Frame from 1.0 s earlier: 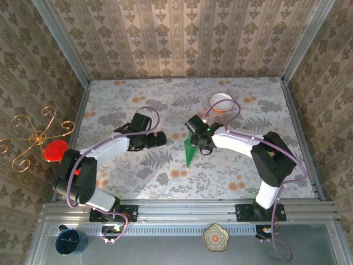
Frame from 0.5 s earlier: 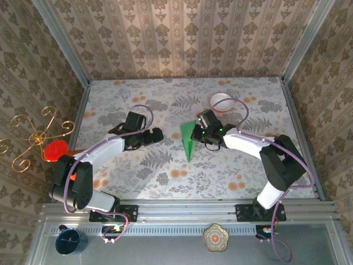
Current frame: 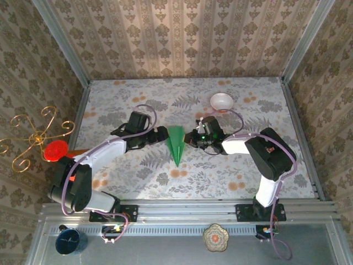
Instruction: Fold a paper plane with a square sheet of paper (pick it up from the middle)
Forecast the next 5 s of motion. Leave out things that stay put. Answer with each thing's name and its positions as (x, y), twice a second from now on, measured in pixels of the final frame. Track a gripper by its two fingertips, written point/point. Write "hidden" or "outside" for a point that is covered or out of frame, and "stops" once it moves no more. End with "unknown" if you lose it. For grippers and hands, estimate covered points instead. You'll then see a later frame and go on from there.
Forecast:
green paper plane: (176, 143) (183, 144) (183, 144) (180, 141) (182, 142) (183, 143) (184, 144) (184, 144) (184, 144) (182, 142) (175, 137)
robot's left gripper: (150, 141)/(166, 135) (167, 146)/(175, 143) (174, 143)/(176, 142) (167, 142)/(167, 142) (164, 145)/(169, 143) (172, 147)/(178, 145) (180, 148)/(186, 146) (181, 149)/(189, 148) (182, 150)/(189, 149) (182, 150)/(184, 150) (175, 141)/(176, 141)
robot's right gripper: (184, 139)/(184, 139) (190, 140)/(190, 140) (190, 140)/(190, 140) (193, 139)/(193, 139) (193, 141)/(193, 141) (193, 141)/(193, 141) (193, 141)/(193, 141) (192, 141)/(193, 141) (192, 141)/(193, 141) (192, 139)/(195, 141) (199, 131)/(206, 135)

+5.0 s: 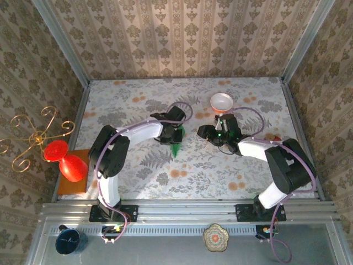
green paper plane: (175, 137) (175, 121) (175, 120) (176, 117) (177, 112) stops
robot's left gripper: (175, 141)/(176, 141) (174, 125)/(175, 125) (172, 124)/(176, 124) (172, 124)/(177, 125) (172, 117)/(179, 117) (172, 115)/(181, 115) (159, 103)/(177, 103) (126, 127)/(146, 130) (101, 132)/(122, 131) (104, 131)/(124, 130) (112, 125)/(130, 127)
robot's right gripper: (199, 131)/(206, 135) (205, 132)/(213, 136) (206, 132)/(214, 136) (206, 132)/(214, 137) (206, 132)/(214, 137) (208, 131)/(217, 135) (223, 113)/(237, 117) (239, 118)/(259, 122) (242, 129)/(262, 132) (239, 122)/(259, 123) (239, 123)/(259, 124)

